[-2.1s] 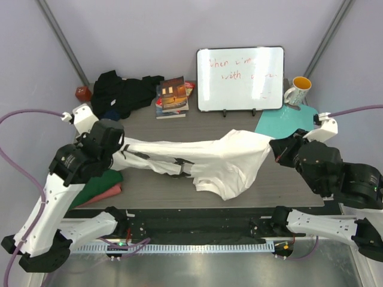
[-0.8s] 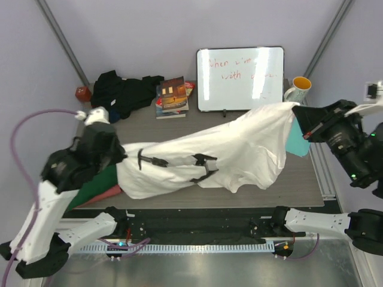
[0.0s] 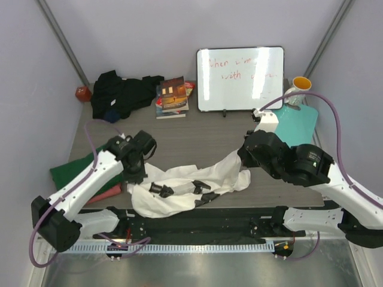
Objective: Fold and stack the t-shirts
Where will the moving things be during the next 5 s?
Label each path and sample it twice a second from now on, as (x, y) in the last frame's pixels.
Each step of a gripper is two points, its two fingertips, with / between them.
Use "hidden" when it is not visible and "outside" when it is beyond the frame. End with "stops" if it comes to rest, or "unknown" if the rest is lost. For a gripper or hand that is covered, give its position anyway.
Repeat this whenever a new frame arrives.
white printed t-shirt: (184, 187) (192, 150) (200, 142) (190, 162) (184, 173) (185, 173) (186, 173) (183, 174) stops
robot's left gripper: (137, 183)/(137, 183) (151, 106)/(151, 106) (137, 138)/(137, 138) (131, 182)/(135, 181) (128, 174)/(141, 173) (137, 193)/(138, 193) (136, 199)/(136, 198) (132, 161)/(145, 161) (131, 171)/(142, 170) (134, 174)/(145, 172) (132, 182)/(144, 181)
robot's right gripper: (240, 151)/(240, 151) (242, 102)/(242, 102) (250, 93)/(250, 93) (242, 150)/(242, 150) (242, 152)/(242, 152) (243, 152)/(243, 152) (243, 149)/(243, 149) (245, 151)/(245, 151) (235, 150)/(235, 150) (236, 155)/(236, 155) (237, 154)/(237, 154)

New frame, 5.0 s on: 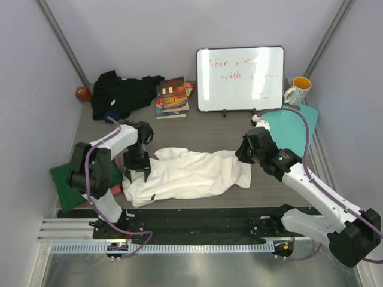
white printed t-shirt: (184, 175) (185, 173) (183, 168) (180, 167) (178, 168) (178, 168) (178, 168) (179, 168) (180, 164) (178, 154) (182, 166)
robot's left gripper: (132, 182)/(145, 181) (140, 179)/(140, 179) (128, 150)/(128, 150) (141, 178)/(142, 178) (144, 184)/(158, 185) (123, 158)/(137, 157) (120, 173)/(134, 172) (130, 174)/(130, 174) (125, 151)/(125, 151) (112, 139)/(112, 138) (123, 165)/(123, 165)
robot's right gripper: (238, 153)/(238, 153) (238, 151)/(238, 151) (241, 150)/(241, 150) (240, 149)/(240, 149) (239, 148)/(239, 148) (239, 148)/(239, 148) (239, 148)/(239, 148) (239, 148)/(239, 148) (241, 147)/(241, 147) (262, 135)/(262, 135) (264, 146)/(264, 146)

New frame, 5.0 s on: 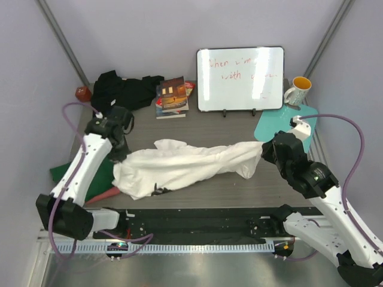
white printed t-shirt: (182, 166) (184, 170) (184, 170) (184, 171) (183, 170) (181, 163) (178, 155) (184, 145) (194, 142) (204, 152) (197, 163)
robot's left gripper: (120, 161)/(120, 161) (153, 187)/(153, 187) (149, 189)/(162, 190) (141, 179)/(153, 180) (145, 185)/(154, 186) (148, 179)/(148, 179) (126, 129)/(126, 129) (103, 129)/(103, 129) (98, 128)/(99, 128) (64, 138)/(64, 138) (92, 117)/(92, 117)
robot's right gripper: (265, 145)/(265, 145) (256, 147)/(256, 147) (253, 147)/(253, 147) (251, 147)/(251, 147) (251, 147)/(251, 147) (249, 148)/(249, 148) (251, 146)/(251, 146) (277, 125)/(277, 125) (293, 100)/(293, 100) (326, 97)/(326, 97) (305, 61)/(305, 61)

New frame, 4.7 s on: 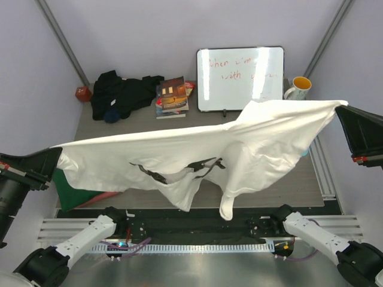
white printed t-shirt: (208, 157) (190, 166) (177, 140) (193, 141) (201, 159) (188, 154) (190, 147) (225, 166) (217, 184) (198, 173) (194, 173)
robot's left gripper: (60, 143)/(60, 143) (117, 104)/(117, 104) (107, 112)/(107, 112) (99, 127)/(99, 127) (105, 129)/(105, 129) (124, 117)/(124, 117) (123, 121)/(123, 121) (96, 147)/(97, 147) (65, 157)/(65, 157) (128, 115)/(128, 115) (137, 125)/(137, 125)
robot's right gripper: (338, 100)/(338, 100) (257, 61)/(257, 61) (274, 87)/(274, 87) (301, 108)/(301, 108) (300, 109)/(300, 109) (245, 92)/(245, 92) (275, 98)/(275, 98) (345, 128)/(345, 128) (381, 139)/(381, 139) (269, 94)/(269, 94) (258, 100)/(258, 100)

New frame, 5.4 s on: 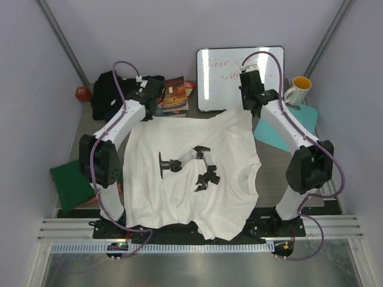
white printed t-shirt: (191, 173) (191, 167) stops
robot's left gripper: (136, 119)/(136, 119) (139, 119)/(139, 119) (138, 119)/(138, 119) (136, 118)/(140, 118) (127, 117)/(134, 117) (120, 117)/(128, 117) (124, 116)/(132, 116) (127, 121)/(133, 120) (125, 122)/(132, 122) (128, 122)/(129, 122) (127, 121)/(127, 121)
robot's right gripper: (253, 103)/(253, 103) (249, 95)/(249, 95) (244, 94)/(244, 94) stops

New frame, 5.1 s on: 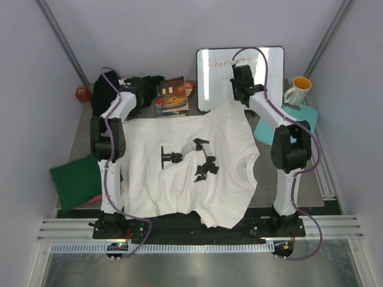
white printed t-shirt: (190, 164) (189, 164) (189, 167) (189, 170) (189, 176) stops
robot's left gripper: (126, 119)/(126, 119) (125, 116)/(125, 116) (124, 125)/(124, 125) (117, 129)/(117, 129) (123, 139)/(123, 139) (125, 146)/(125, 146) (125, 150)/(125, 150) (119, 141)/(119, 141) (122, 149)/(122, 149) (118, 152)/(124, 153) (116, 144)/(123, 144)
robot's right gripper: (242, 94)/(242, 94) (243, 97)/(243, 97) (242, 112)/(242, 112) (250, 115)/(250, 115) (249, 128)/(249, 128) (246, 135)/(246, 135) (250, 141)/(250, 141) (259, 133)/(259, 133) (258, 141)/(258, 141) (255, 150)/(260, 149) (257, 140)/(263, 139)

